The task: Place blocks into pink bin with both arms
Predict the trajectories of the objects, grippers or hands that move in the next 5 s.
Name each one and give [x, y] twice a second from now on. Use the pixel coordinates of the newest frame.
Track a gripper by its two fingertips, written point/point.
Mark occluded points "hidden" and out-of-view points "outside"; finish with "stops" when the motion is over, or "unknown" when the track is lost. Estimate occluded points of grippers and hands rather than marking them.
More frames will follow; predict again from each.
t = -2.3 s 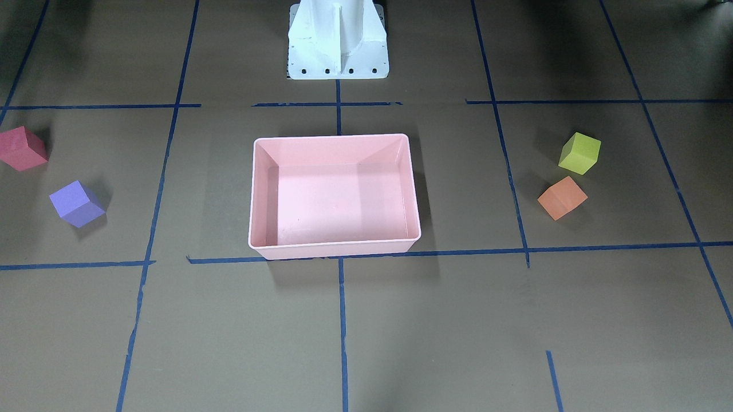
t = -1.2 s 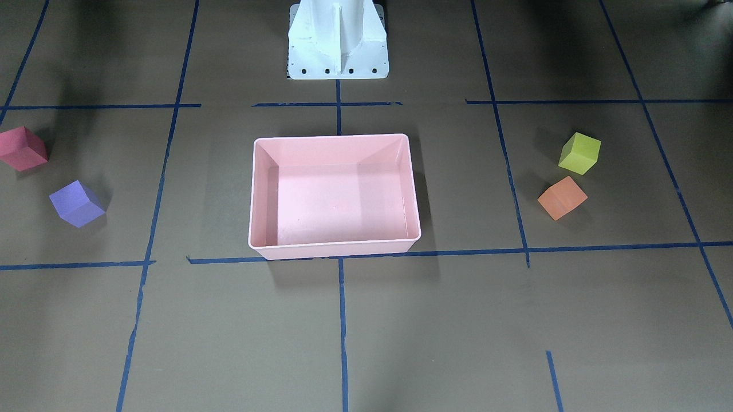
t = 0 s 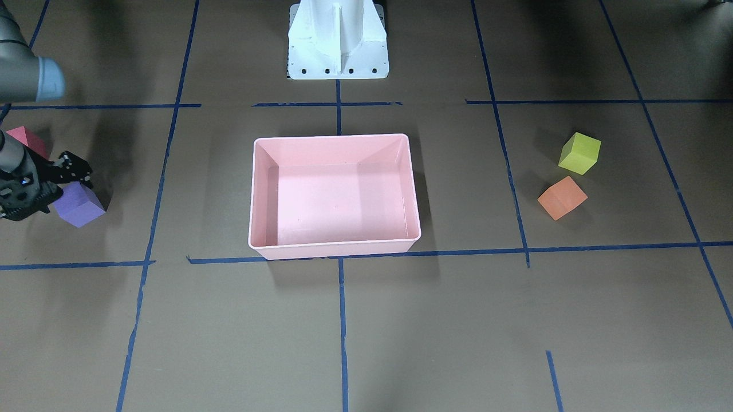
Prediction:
purple block: [77, 204] [92, 207] [130, 211] [216, 216] [302, 221] [332, 218] [333, 210] stops
robot's left gripper: outside outside outside outside outside outside/[732, 124] [720, 161]/[673, 148] [656, 155]/[619, 160] [607, 156]/[577, 172] [585, 164]/[555, 180] [576, 176]/[546, 192]
robot's right gripper: [90, 187]/[51, 210] [97, 197]/[71, 213] [133, 204]/[105, 218] [213, 200]/[182, 210] [304, 184]/[265, 184] [311, 179]/[262, 177] [228, 195]/[174, 202] [112, 216]/[53, 234] outside outside outside

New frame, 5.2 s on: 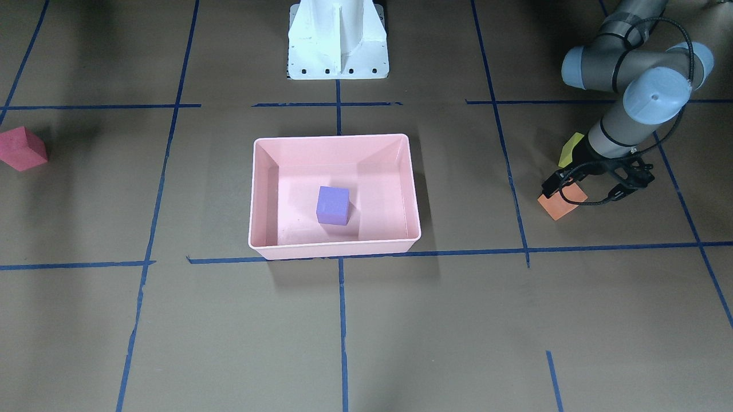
orange block: [562, 198] [560, 197] [558, 196] [496, 197] [435, 198] [373, 199] stops
robot's left gripper: [576, 180]/[546, 196] [574, 188]/[547, 202] [562, 191]/[544, 199] [529, 195]/[509, 202] [452, 184]/[427, 188] [397, 182]/[358, 185] [400, 181]/[354, 184] stops
robot's right gripper: outside outside outside outside outside outside outside [2, 134]/outside [14, 131]/outside [24, 138]/outside [35, 143]/outside

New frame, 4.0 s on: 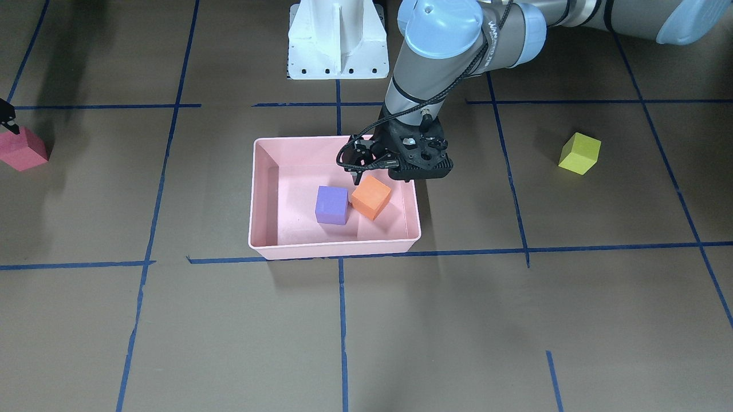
red block: [22, 149] [21, 150] [21, 151] [36, 156] [78, 158] [159, 147] [236, 158] [284, 182] [281, 210] [279, 220] [279, 220]
robot's left gripper: [401, 181]/[355, 184] [404, 181]/[359, 184] [405, 181]/[360, 183] [418, 182]/[373, 184] [493, 193]/[447, 184] [586, 184]/[541, 168] [634, 163]/[593, 146] [635, 152]/[596, 135] [627, 154]/[588, 138] [605, 155]/[567, 142] [606, 165]/[570, 152]
robot's right gripper: [14, 131]/outside [24, 138]/outside [35, 143]/outside [44, 149]/[16, 159] [85, 157]/[54, 166] [168, 148]/[134, 152] [260, 142]/[228, 140] [304, 151]/[258, 145] [284, 158]/[237, 155] [263, 161]/[215, 160] [259, 159]/[211, 158]

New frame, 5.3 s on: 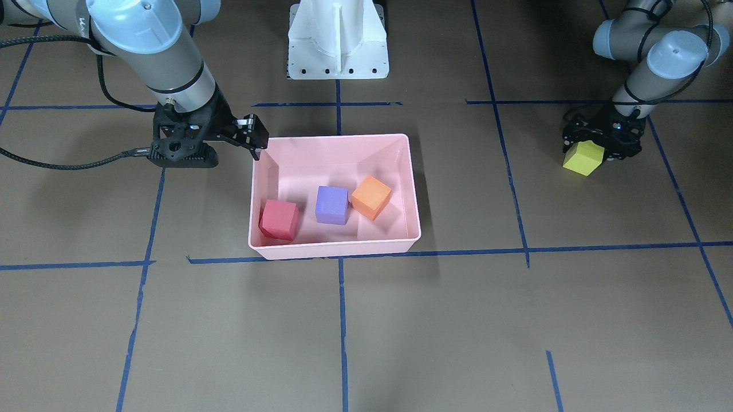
yellow block: [584, 154] [549, 153] [513, 152] [438, 151] [359, 154] [316, 166] [287, 175] stops
robot's left gripper: [597, 164]/[566, 151] [579, 157]/[558, 149] [539, 158]/[514, 150] [436, 148]/[408, 145] [350, 149]/[321, 149] [332, 149]/[287, 150] [405, 156]/[359, 150] [558, 196]/[509, 182] outside/[693, 180] outside outside
robot's right gripper: [255, 156]/[207, 155] [246, 156]/[197, 156] [176, 168]/[125, 175] [41, 171]/outside outside outside outside outside outside stops

